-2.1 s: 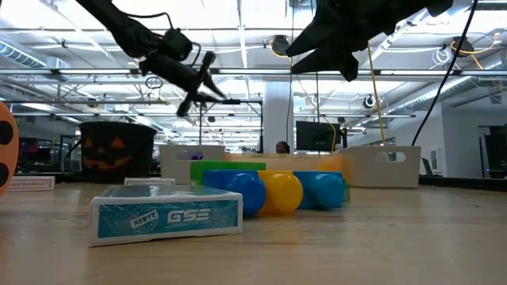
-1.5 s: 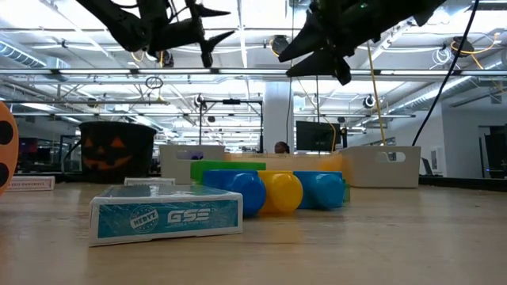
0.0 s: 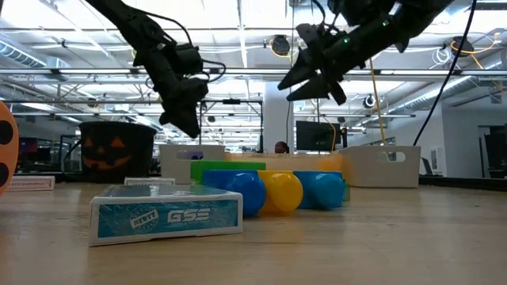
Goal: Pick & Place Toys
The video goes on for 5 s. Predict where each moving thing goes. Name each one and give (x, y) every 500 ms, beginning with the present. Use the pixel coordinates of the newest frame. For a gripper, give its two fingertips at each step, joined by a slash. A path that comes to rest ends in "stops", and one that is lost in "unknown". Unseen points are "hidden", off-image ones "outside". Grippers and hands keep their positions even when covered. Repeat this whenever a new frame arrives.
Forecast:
robot's left gripper: (196, 138)/(199, 134) (199, 149)/(201, 147) (196, 154)/(198, 154) (195, 144)/(198, 143) (194, 82)/(197, 78) (180, 60)/(182, 53) (174, 92)/(175, 82) (179, 85)/(179, 74) stops
robot's right gripper: (279, 90)/(286, 100) (286, 106)/(294, 117) (286, 106)/(294, 116) (286, 106)/(294, 116) (283, 100)/(291, 111) (269, 65)/(274, 79) (296, 52)/(295, 66) (352, 134)/(336, 146) (330, 152)/(318, 161) (337, 150)/(313, 163) (333, 165)/(310, 170)

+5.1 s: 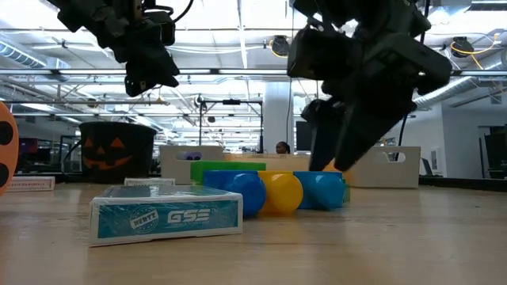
light blue toy block: (319, 190) (317, 190) (304, 186) (289, 177) (286, 151) (259, 73) (246, 23) (240, 15) (237, 10) (236, 7) (235, 6)
small dark green brick: (333, 191) (338, 191) (355, 192) stops
yellow toy block with round peg: (276, 192) (274, 192) (266, 191) (260, 191) (255, 191) stops
dark blue toy block: (234, 192) (233, 192) (227, 192) (222, 192) stops
long bright green block: (228, 179) (226, 179) (216, 179) (212, 179) (208, 179) stops
robot's left gripper: (178, 85)/(179, 75) (178, 86)/(179, 76) (178, 86)/(180, 76) (178, 86)/(180, 76) (178, 86)/(179, 76) (188, 76)/(189, 65) (216, 22)/(215, 4) (228, 26)/outside (241, 20)/outside (242, 18)/outside (241, 12)/outside
robot's right gripper: (337, 171)/(314, 175) (335, 177)/(311, 177) (318, 191)/(303, 190) (307, 189)/(301, 190) (304, 185)/(303, 185) (265, 81)/(265, 81) (243, 31)/(243, 31) (237, 17)/(237, 18) (236, 14)/(236, 15) (234, 10)/(234, 10) (234, 5)/(234, 6)

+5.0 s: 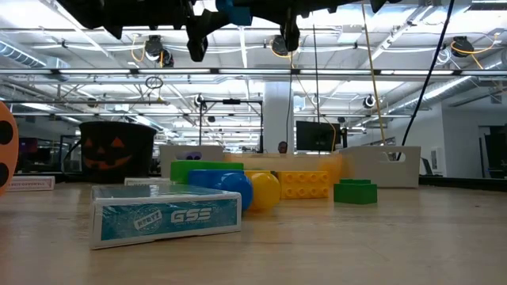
light blue toy block: (235, 6) (236, 6) (236, 7) (238, 14) (246, 47) (255, 79) (260, 109) (255, 125) (251, 142) hidden hidden
robot's left gripper: (241, 12)/outside (241, 8)/outside (241, 11)/outside (239, 19)/(237, 2) (246, 38)/(246, 26) (263, 86)/(266, 79) (255, 113)/(259, 110) (244, 141)/(246, 139) (248, 140)/(249, 139) (243, 163)/(243, 162) (241, 165)/(241, 165)
robot's right gripper: (234, 5)/(234, 6) outside/(233, 2) outside/(235, 13) outside/(265, 17) (312, 25)/(315, 39) (338, 60)/(340, 68) (356, 102)/(359, 113) (350, 109)/(356, 117) (345, 108)/(352, 116) stops

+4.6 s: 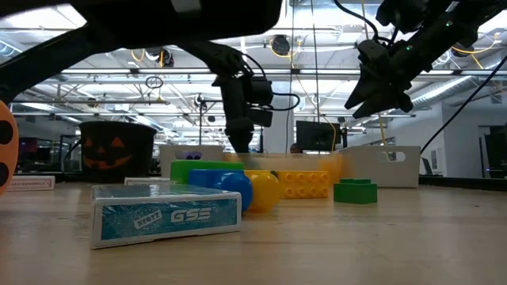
robot's left gripper: (243, 163)/(243, 163) (241, 165)/(241, 165) (240, 164)/(241, 163) (260, 120)/(267, 115) (279, 38)/(286, 24) (311, 43)/(316, 31) (265, 50)/(270, 38) (210, 63)/(215, 50) (163, 92)/(165, 80) (145, 98)/(142, 87) (150, 93)/(147, 82)
robot's right gripper: (346, 109)/(353, 117) (346, 109)/(353, 117) (346, 109)/(353, 117) (346, 108)/(352, 117) (344, 106)/(351, 115) (341, 101)/(347, 111) (339, 98)/(345, 108) (313, 52)/(314, 67) (272, 73)/(274, 87) (316, 77)/(315, 89) (331, 136)/(338, 144)

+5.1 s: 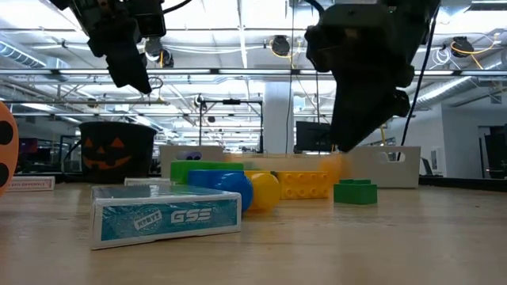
small dark green brick: (355, 192) (355, 192) (355, 192) (355, 192) (355, 192) (356, 192) (359, 192) (357, 190) (351, 183) (335, 145) (319, 108)
robot's left gripper: (150, 93)/(147, 82) (151, 93)/(147, 82) (151, 94)/(148, 83) (152, 94)/(148, 84) (152, 94)/(149, 84) (152, 94)/(149, 84) (152, 94)/(149, 84) (152, 94)/(149, 84) (152, 94)/(149, 84) (158, 90)/(155, 79) (169, 83)/(166, 72)
robot's right gripper: (334, 147)/(342, 154) (326, 150)/(335, 156) (335, 155)/(350, 163) (338, 159)/(352, 166) (342, 171)/(356, 174) (350, 185)/(364, 188) (362, 201)/(376, 204) (359, 200)/(368, 201) (359, 200)/(368, 201) (331, 153)/(341, 158) (311, 97)/(319, 105)

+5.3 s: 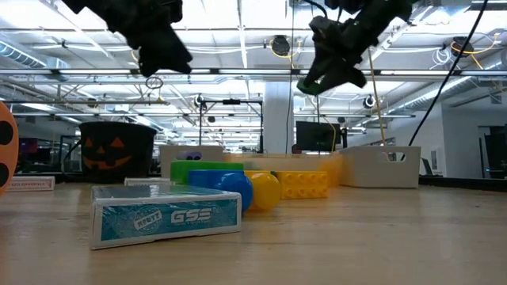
small dark green brick: (310, 85) (301, 104) (296, 115) hidden hidden hidden hidden hidden hidden hidden hidden
robot's left gripper: (193, 72)/(193, 61) (208, 69)/(212, 59) (209, 67)/(213, 56) (208, 69)/(212, 58) (206, 75)/(211, 64) (205, 75)/(210, 65) (205, 75)/(210, 65) (205, 75)/(210, 65) (205, 75)/(210, 65) (206, 63)/(210, 50) (213, 45)/(216, 31)
robot's right gripper: (305, 87)/(312, 95) (303, 96)/(307, 98) (294, 138)/(298, 139) (310, 163)/(312, 163) (319, 166)/(319, 165) (322, 174)/(321, 173) (319, 173)/(318, 172) (316, 168)/(315, 164) (286, 126)/(289, 125) (259, 74)/(266, 78) (230, 20)/(234, 35)

